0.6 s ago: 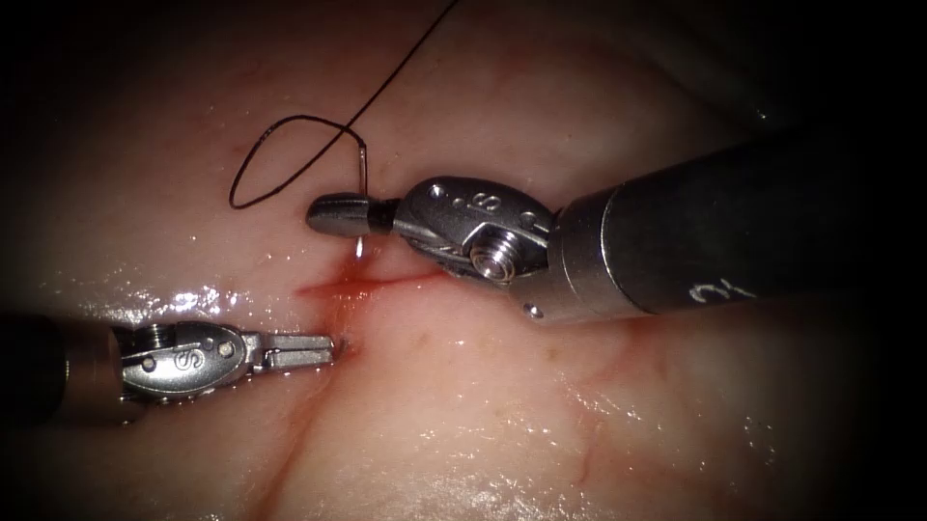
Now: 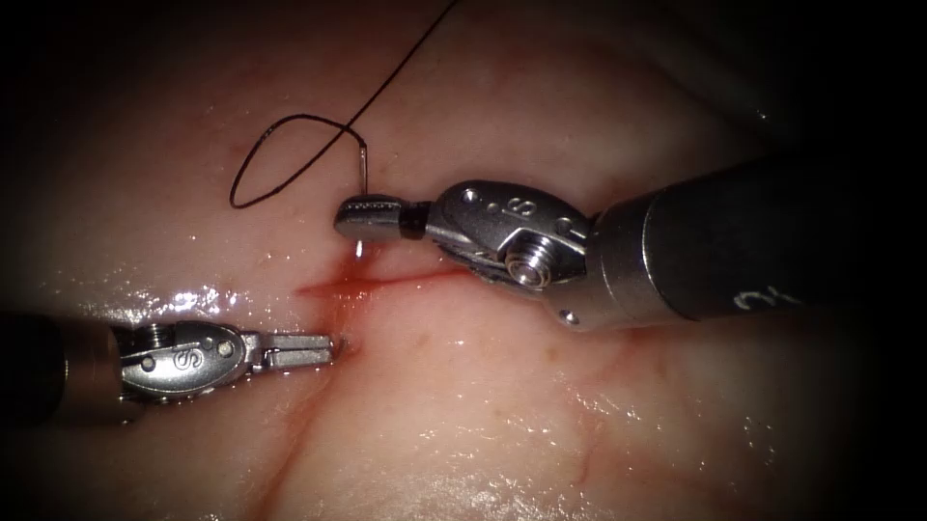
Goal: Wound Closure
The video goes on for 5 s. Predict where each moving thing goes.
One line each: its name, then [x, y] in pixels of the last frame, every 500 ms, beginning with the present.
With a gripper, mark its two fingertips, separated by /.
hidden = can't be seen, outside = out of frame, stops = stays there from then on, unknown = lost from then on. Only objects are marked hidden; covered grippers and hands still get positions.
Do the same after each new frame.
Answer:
curved suture needle: [361, 221] [361, 221] [361, 221] [360, 222] [358, 224] [366, 220] [378, 198] [378, 199] [381, 203] [380, 208] [370, 212]
left gripper: [333, 342]/[333, 356] [332, 342]/[332, 356] [332, 342]/[332, 356] [330, 342]/[330, 356] [329, 342]/[329, 355] [325, 336]/[325, 351] [318, 327]/[318, 342] [331, 315]/[330, 331] [354, 336]/[353, 351] [372, 353]/[371, 366] [373, 353]/[372, 366]
right gripper: [336, 226]/[339, 207] [348, 203]/[360, 166] [359, 181]/[381, 126] [325, 179]/[346, 137] [326, 191]/[335, 174] [332, 179]/[339, 160] [345, 134]/[352, 110] [344, 133]/[350, 109] [342, 135]/[348, 109] [339, 136]/[344, 110] [330, 136]/[335, 110]

